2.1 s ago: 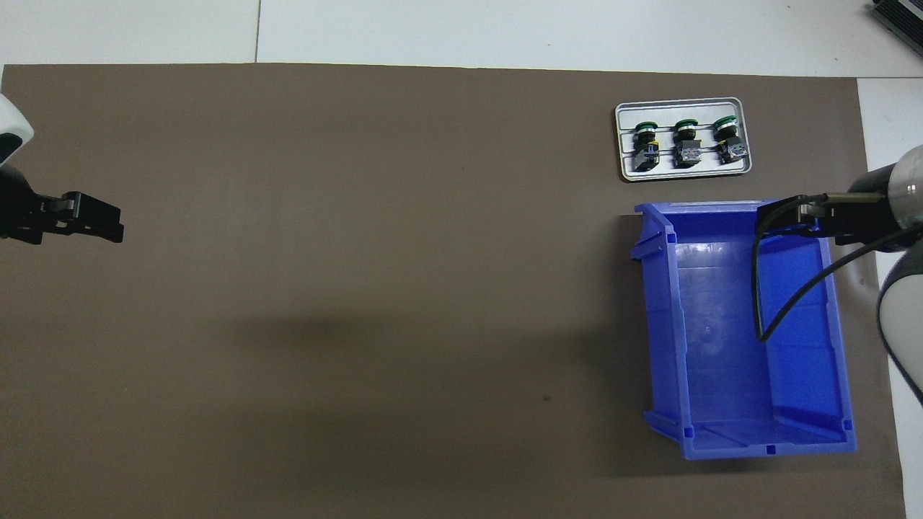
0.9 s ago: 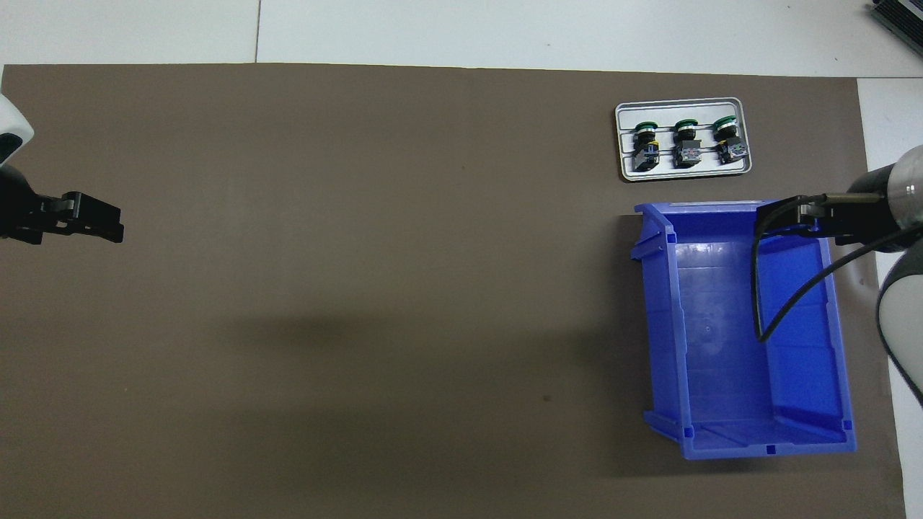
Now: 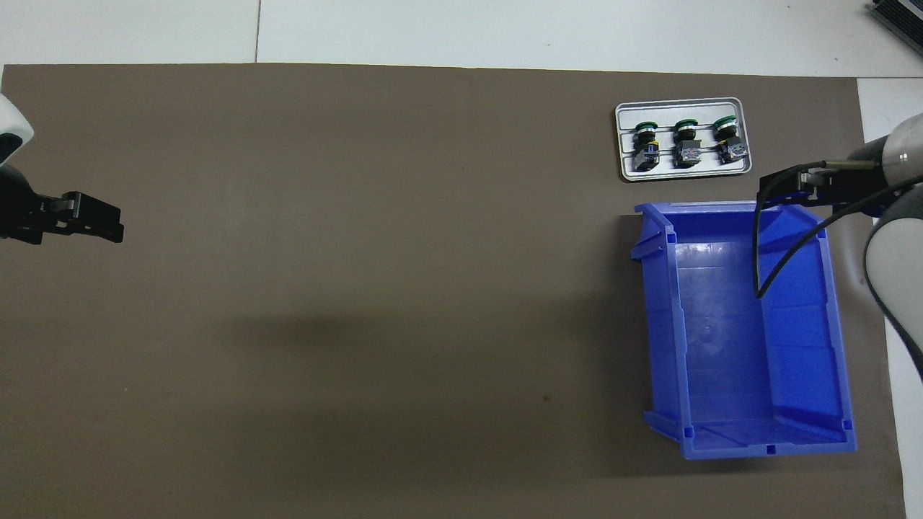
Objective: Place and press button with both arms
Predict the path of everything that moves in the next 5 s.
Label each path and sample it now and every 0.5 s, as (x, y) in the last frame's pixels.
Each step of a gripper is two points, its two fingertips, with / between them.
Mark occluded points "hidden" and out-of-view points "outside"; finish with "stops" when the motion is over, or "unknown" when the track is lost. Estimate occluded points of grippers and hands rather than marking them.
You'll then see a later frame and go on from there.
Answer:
robot's right gripper: (831, 195)/(760, 190) (792, 151)/(730, 146) (752, 131)/(700, 129) (727, 131)/(681, 129) (718, 135)/(676, 134) (714, 146)/(674, 145) (705, 145)/(684, 144) (713, 136)/(691, 130) (636, 147)/(617, 134) (520, 189)/(508, 169) (444, 242)/(438, 220)

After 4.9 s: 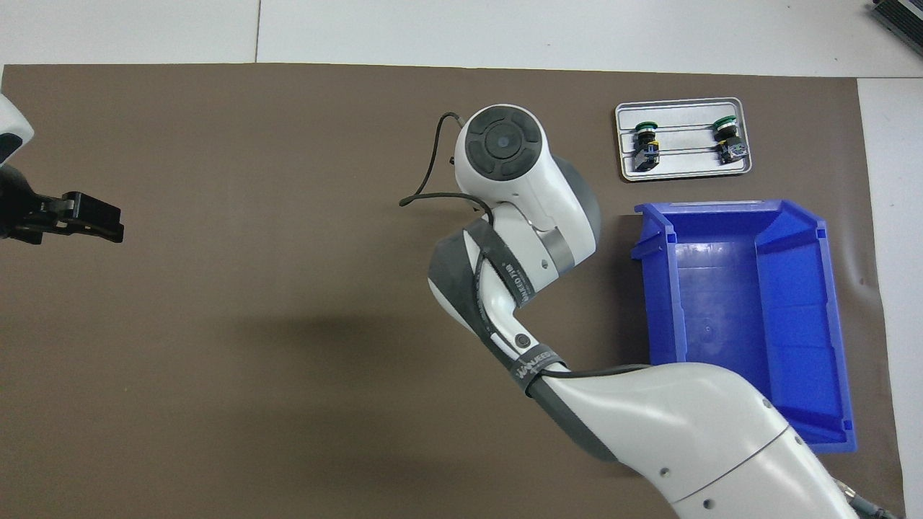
robot's left gripper: (114, 232)/(36, 235) (114, 232)/(36, 235) (114, 232)/(36, 235) (116, 224)/(39, 225) (124, 231)/(56, 203) (131, 250)/(88, 196) (119, 260)/(112, 190) (140, 269)/(142, 198) (177, 264)/(178, 210) (297, 276)/(293, 227) (369, 282)/(360, 235)
robot's right gripper: (454, 232)/(447, 211) (417, 265)/(416, 242) (404, 282)/(403, 261) (404, 293)/(403, 271) (399, 305)/(398, 256) (433, 283)/(421, 230) (550, 281)/(516, 231) (710, 278)/(651, 236) (801, 245)/(727, 222) (846, 235)/(765, 233) (847, 235)/(765, 234)

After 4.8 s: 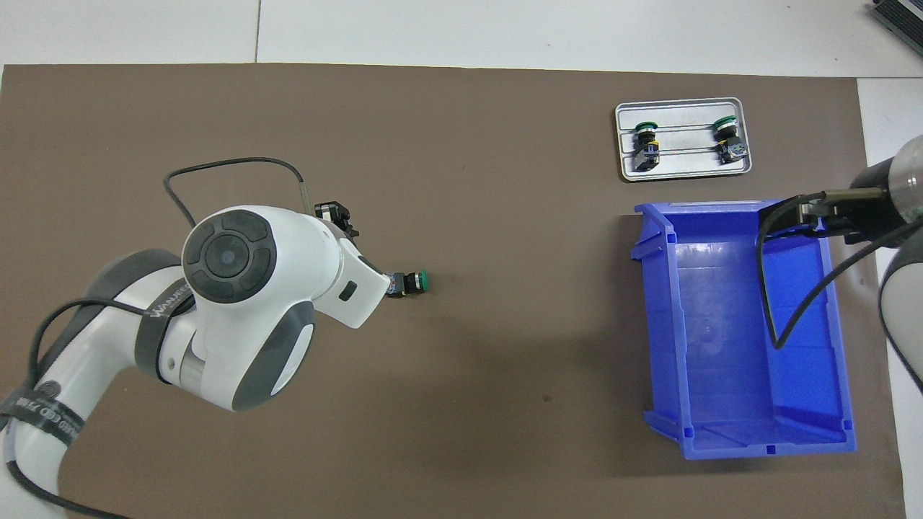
green push button: (404, 284) (404, 284) (404, 284) hidden hidden hidden hidden hidden hidden (339, 241) (299, 233)
robot's left gripper: (358, 279)/(351, 234) (401, 301)/(388, 247) (422, 309)/(408, 260) (425, 305)/(411, 258) (425, 301)/(412, 259) (424, 294)/(414, 262) (419, 282)/(413, 264) (418, 282)/(412, 265) (406, 264)/(399, 247) (373, 235)/(364, 218) (319, 220)/(311, 204)

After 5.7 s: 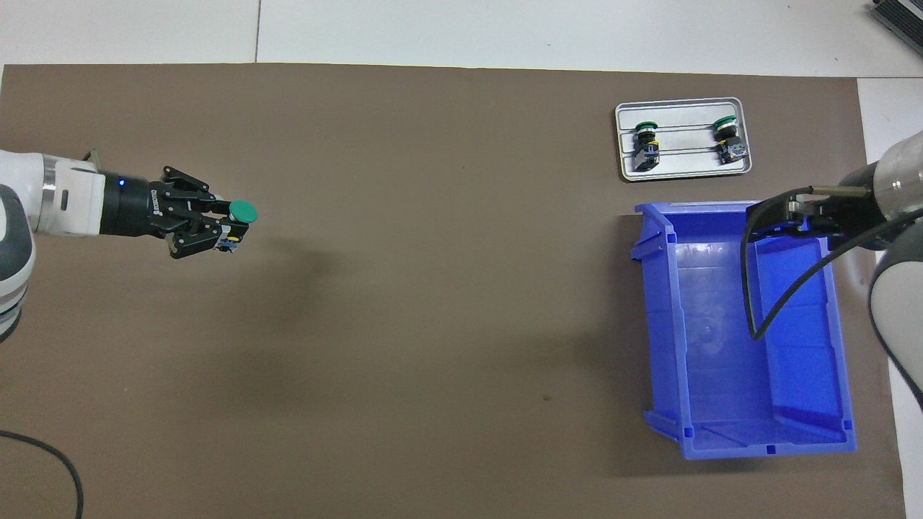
green push button: (238, 222) (244, 242) (274, 252) (303, 258) (329, 257) (351, 266) (373, 278) (373, 286) (371, 294) stops
robot's left gripper: (245, 224)/(240, 208) (250, 245)/(242, 229) (280, 254)/(271, 238) (309, 260)/(297, 245) (339, 257)/(327, 243) (369, 270)/(358, 256) (382, 282)/(371, 267) (382, 289)/(371, 273) (389, 299)/(373, 278) (390, 306)/(368, 276) (390, 312)/(367, 279)

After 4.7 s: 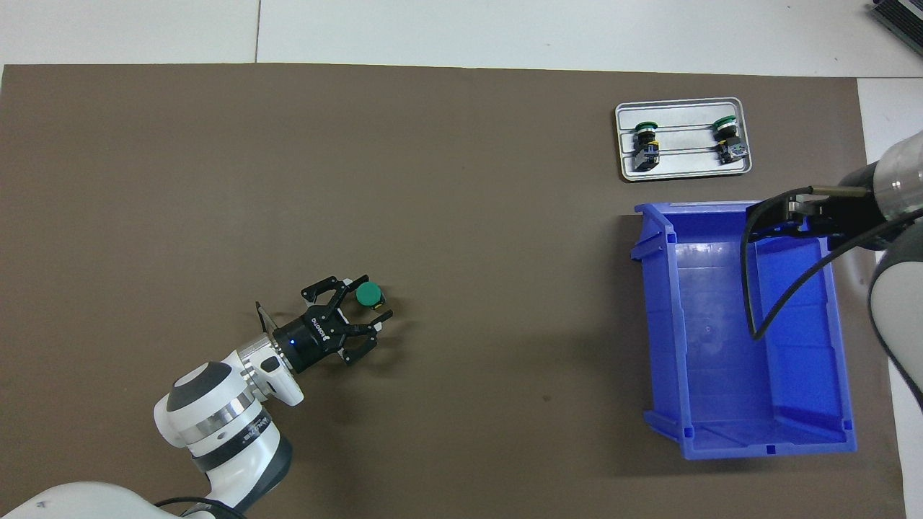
robot's left gripper: (390, 308)/(367, 276) (386, 311)/(363, 278) (359, 296)/(333, 263) (340, 295)/(317, 264) (288, 267)/(266, 233) (198, 233)/(184, 193) (163, 199)/(146, 164) (223, 201)/(194, 174) (209, 215)/(164, 195) (106, 248)/(36, 231) (64, 257)/outside

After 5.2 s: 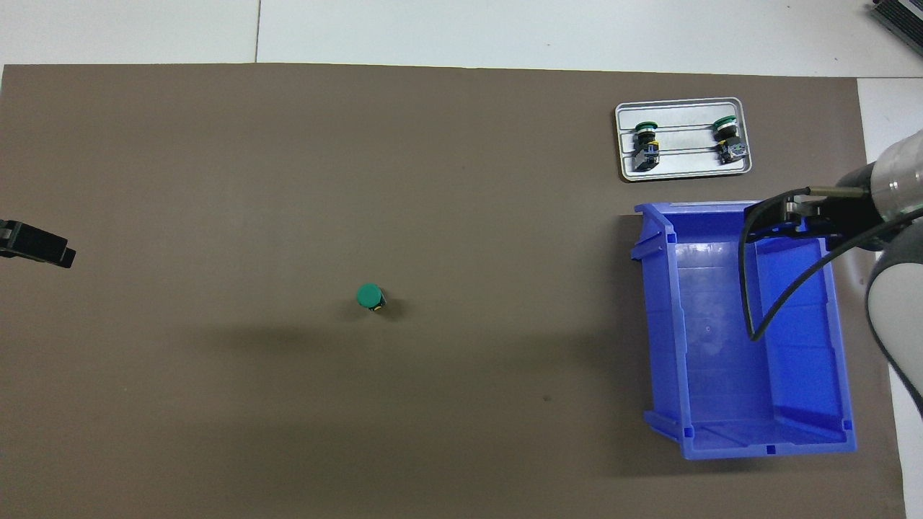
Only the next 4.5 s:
robot's left gripper: (72, 254)/outside (158, 257)/(119, 252) (259, 258)/(258, 258) (328, 261)/(328, 261) (364, 275)/(363, 275) (370, 287)/(370, 287) (372, 287)/(371, 287) (358, 286)/(357, 286) (238, 257)/(238, 257) (116, 252)/(114, 252)
robot's right gripper: (828, 241)/(749, 234) (828, 241)/(749, 234) (828, 241)/(749, 234) (828, 241)/(749, 234) (828, 241)/(749, 234) (828, 241)/(749, 234) (828, 241)/(749, 234) (828, 241)/(750, 234) (811, 233)/(733, 225) (694, 237)/(624, 224)

